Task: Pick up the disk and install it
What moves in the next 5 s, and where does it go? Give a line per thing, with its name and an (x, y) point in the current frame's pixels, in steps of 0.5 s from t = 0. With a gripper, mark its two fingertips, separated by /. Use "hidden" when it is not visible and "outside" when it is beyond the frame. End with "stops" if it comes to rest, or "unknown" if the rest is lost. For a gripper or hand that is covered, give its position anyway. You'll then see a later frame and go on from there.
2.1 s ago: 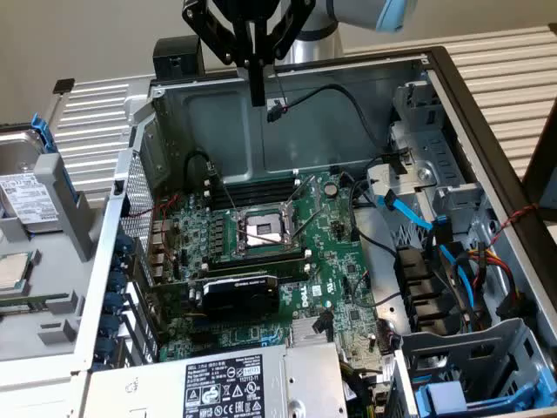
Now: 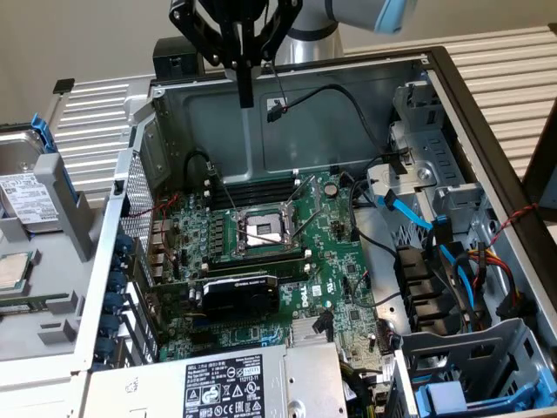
black robot gripper: (244, 107)/(251, 106) (226, 108)/(233, 107) (208, 109)/(215, 109) (194, 108)/(201, 107) (189, 103)/(195, 102) (181, 101)/(188, 100) (169, 102)/(176, 102) (154, 102)/(161, 101) (137, 101)/(144, 101) (121, 100)/(128, 100) (104, 99)/(111, 99)

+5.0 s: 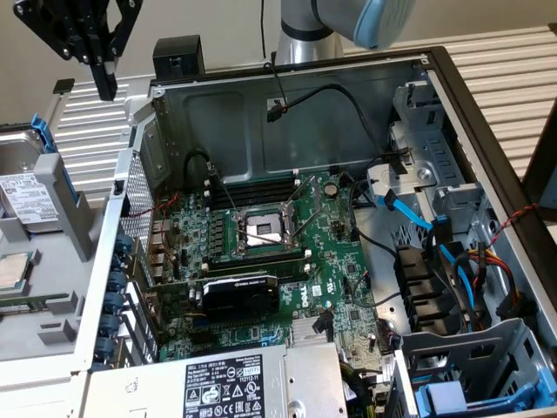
black robot gripper: (104, 99)/(111, 99) (89, 99)/(96, 99) (73, 98)/(80, 98) (57, 98)/(64, 98) (36, 101)/(43, 101) (17, 103)/(24, 103) (2, 104)/(10, 104) outside outside outside outside

